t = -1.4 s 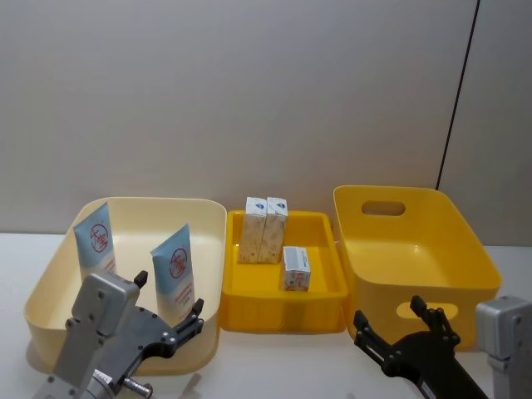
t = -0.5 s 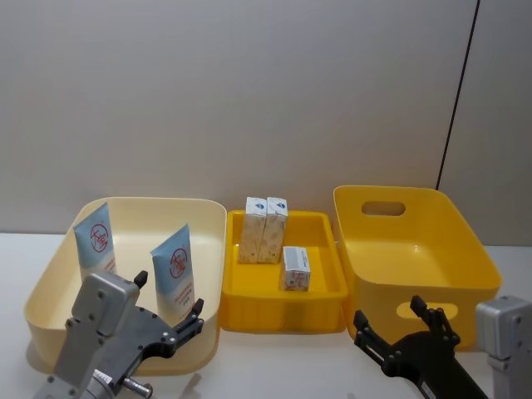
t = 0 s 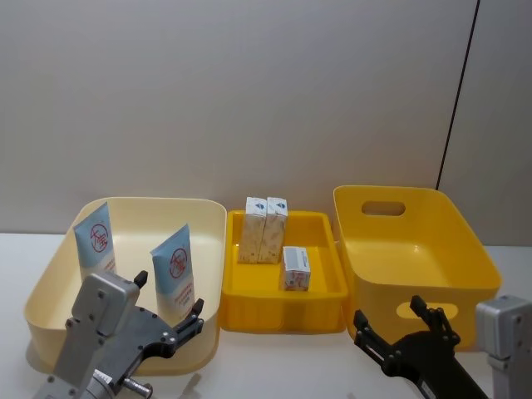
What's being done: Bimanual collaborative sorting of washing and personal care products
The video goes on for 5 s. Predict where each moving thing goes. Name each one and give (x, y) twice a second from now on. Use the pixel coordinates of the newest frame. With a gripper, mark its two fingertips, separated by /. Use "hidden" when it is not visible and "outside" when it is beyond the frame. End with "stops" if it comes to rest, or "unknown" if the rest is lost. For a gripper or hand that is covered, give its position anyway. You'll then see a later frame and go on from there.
red-patterned tissue pack: (294, 277) (294, 277) (294, 277) (294, 277) (294, 277) (294, 277) (294, 277) (294, 276) (294, 276) (293, 256) (291, 236)
robot's right gripper: (358, 314)/(413, 298) (320, 298)/(375, 279) (268, 261)/(324, 245) (256, 257)/(309, 245) (258, 266)/(309, 256) (263, 261)/(313, 253) (269, 267)/(320, 261) (270, 271)/(319, 266) (280, 271)/(308, 268) (283, 270)/(305, 268) (280, 247)/(302, 243)

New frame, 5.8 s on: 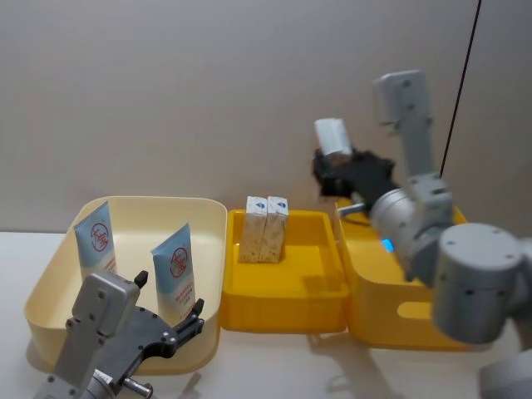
red-patterned tissue pack: (333, 158) (382, 161) (393, 182) (389, 224) (399, 281) (430, 294) stops
robot's left gripper: (145, 272)/(198, 300) (145, 272)/(198, 300) (145, 272)/(198, 300) (145, 272)/(198, 300) (145, 272)/(198, 300) (145, 266)/(199, 295) (141, 252)/(194, 279) (143, 258)/(194, 283) (146, 252)/(197, 277) (152, 259)/(200, 283) (164, 266)/(192, 280)
robot's right gripper: (317, 155)/(342, 149) (390, 145)/(415, 139) (385, 176)/(409, 171) (381, 181)/(407, 176) (369, 186)/(417, 176) stops

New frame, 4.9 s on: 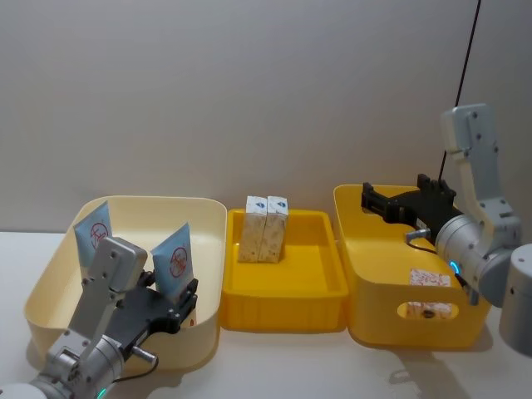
blue and white tube: (175, 278) (176, 278) (176, 278) (176, 278) (179, 266) (181, 253) (185, 226) (188, 192) (189, 176) (190, 161) (191, 153)
robot's left gripper: (163, 265)/(193, 281) (170, 271)/(185, 279) (170, 271)/(184, 279) (170, 272)/(184, 279) (170, 269)/(184, 276) (173, 238)/(188, 245) (179, 210)/(194, 217) (183, 165)/(199, 173) (188, 142)/(204, 150) (187, 132)/(203, 141) (183, 132)/(200, 141)
robot's right gripper: (367, 187)/(419, 176) (367, 187)/(419, 176) (367, 187)/(419, 176) (367, 187)/(419, 176) (367, 187)/(419, 176) (367, 187)/(419, 176) (364, 187)/(416, 176) (337, 188)/(387, 171) (299, 197)/(344, 175) (278, 199)/(321, 173) (248, 203)/(287, 173)

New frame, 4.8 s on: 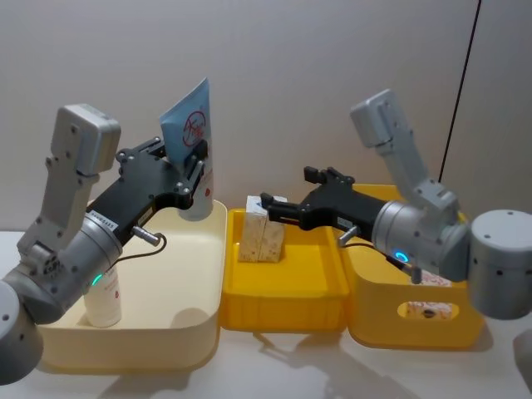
blue and white tube: (190, 152) (192, 154) (193, 156) (199, 156) (204, 157) (205, 158) (204, 162) stops
robot's left gripper: (184, 132)/(201, 141) (184, 134)/(200, 143) (187, 137)/(203, 146) (193, 137)/(209, 145) (198, 138)/(214, 147) (200, 138)/(216, 147) (201, 138)/(217, 147) (201, 138)/(217, 147) (201, 138)/(217, 147) (201, 138)/(217, 147) (196, 133)/(227, 150)
robot's right gripper: (264, 198)/(306, 170) (228, 210)/(264, 178) (206, 216)/(241, 183) (197, 213)/(232, 179) (190, 210)/(224, 172) (175, 209)/(208, 170) (167, 204)/(193, 173) (166, 200)/(188, 175) stops

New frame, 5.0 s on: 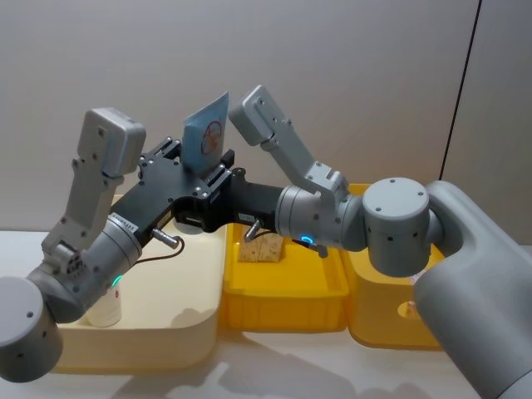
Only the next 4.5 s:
blue and white tube: (200, 163) (213, 154) (283, 123) (342, 108) (381, 115) (399, 129) (388, 156) (397, 207) (406, 257) (413, 298)
robot's left gripper: (196, 133)/(227, 150) (183, 127)/(237, 158) stops
robot's right gripper: (166, 200)/(186, 177) (177, 190)/(197, 168) (243, 156)/(265, 135) (321, 127)/(345, 109) (368, 131)/(393, 116) (361, 160)/(386, 150) (347, 177)/(375, 167) (340, 183)/(374, 172) (349, 181)/(364, 176) (358, 180)/(359, 179)

